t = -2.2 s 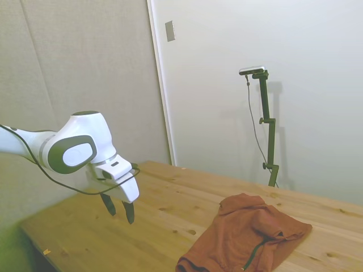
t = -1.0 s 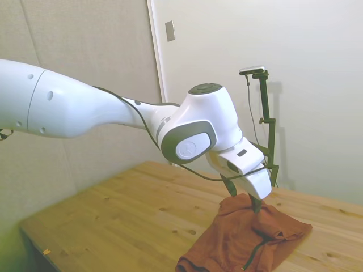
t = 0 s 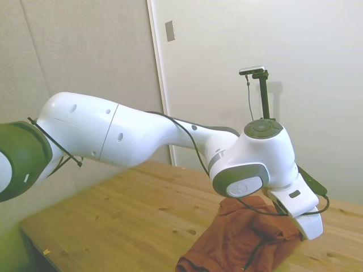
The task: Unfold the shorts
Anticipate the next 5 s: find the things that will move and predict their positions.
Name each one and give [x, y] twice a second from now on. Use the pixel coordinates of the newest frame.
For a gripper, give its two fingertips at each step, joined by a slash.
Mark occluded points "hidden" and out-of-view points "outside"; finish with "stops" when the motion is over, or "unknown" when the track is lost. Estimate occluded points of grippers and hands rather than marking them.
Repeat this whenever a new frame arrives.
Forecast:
rust-orange shorts: [244, 238] [244, 238] [244, 238] [244, 238] [244, 238] [244, 237] [243, 233] [241, 232] stops
gripper: [305, 240]/[285, 216] [294, 240]/[277, 217] [291, 243]/[275, 221] [288, 237]/[280, 226] [287, 231]/[286, 228] [280, 206]/[280, 206] [234, 179]/[234, 179] [207, 163]/[207, 163] [194, 173]/[194, 173] [195, 163]/[190, 163] [221, 178]/[206, 176]

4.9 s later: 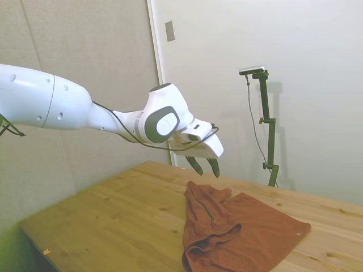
rust-orange shorts: [239, 233] [239, 233] [239, 233] [239, 233] [239, 233] [239, 233] [239, 233] [238, 233] [226, 231] [209, 230] [208, 231]
gripper: [214, 172]/[202, 170] [237, 201]/[215, 199] [248, 210]/[224, 206] [248, 220]/[224, 214] [243, 231]/[220, 224] [242, 231]/[221, 225] [237, 228]/[226, 225] [221, 215]/[219, 214] [165, 202]/[164, 202] [134, 213]/[134, 213] [134, 214]/[131, 214]

